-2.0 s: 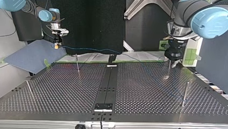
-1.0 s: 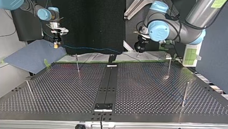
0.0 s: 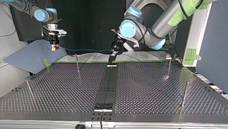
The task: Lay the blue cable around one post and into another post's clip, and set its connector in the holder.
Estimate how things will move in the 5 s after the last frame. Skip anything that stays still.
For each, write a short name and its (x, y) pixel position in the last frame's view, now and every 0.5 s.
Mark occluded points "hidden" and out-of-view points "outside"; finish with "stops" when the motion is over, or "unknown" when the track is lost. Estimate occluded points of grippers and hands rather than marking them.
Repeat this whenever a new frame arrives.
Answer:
robot's left gripper: (114, 53) (101, 55) (89, 51) (95, 53) (101, 49) (101, 49) (105, 50) (109, 48) (111, 45) (110, 51) (110, 55)

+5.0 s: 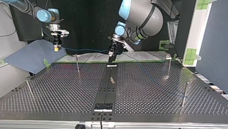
blue cable: (135, 59) (135, 59) (135, 59) (134, 59) (134, 59) (133, 60) (132, 61) stops
robot's left gripper: (110, 55) (111, 53) (110, 52) (109, 52) (108, 52) (107, 52) (106, 51) (102, 54) stops
robot's right gripper: (58, 49) (58, 49) (56, 48) (55, 48) (54, 48) (53, 49) (51, 50) (49, 52) (49, 54) (51, 52) (52, 52)

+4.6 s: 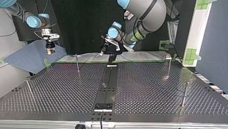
blue cable: (130, 62) (131, 61) (131, 61) (131, 60) (131, 63) (130, 66) (129, 66) (129, 66) (129, 65) (129, 63) (129, 63)
robot's left gripper: (101, 55) (101, 55) (101, 59) (101, 63) (100, 64) (100, 66) (100, 66) (99, 64) (97, 61) (93, 57) (87, 51)
robot's right gripper: (51, 52) (52, 52) (51, 52) (51, 53) (52, 55) (50, 57) (49, 58) (50, 58) stops

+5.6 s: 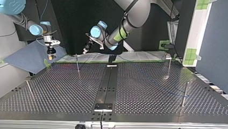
robot's left gripper: (84, 52) (85, 52) (85, 53) (87, 53) (89, 55) (86, 53) (86, 52) (87, 52) (88, 52) (88, 52) (90, 53)

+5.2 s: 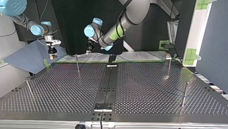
blue cable: (130, 61) (130, 61) (130, 61) (130, 61) (130, 61) (133, 58) (133, 58) (134, 58) stops
robot's left gripper: (89, 53) (86, 52) (86, 52) (86, 52) (85, 52) (85, 52) (87, 52) (91, 52) (95, 53) (95, 50) (95, 51)
robot's right gripper: (54, 57) (54, 57) (54, 57) (54, 57) (55, 56) (58, 55) (55, 58) (61, 58) (60, 53) (58, 50) (59, 50)

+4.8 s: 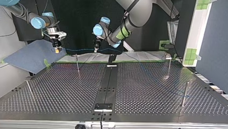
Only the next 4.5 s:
robot's left gripper: (95, 50) (95, 52) (95, 53) (95, 53) (93, 52) (92, 52) (92, 52) (91, 52) (89, 52) (87, 53)

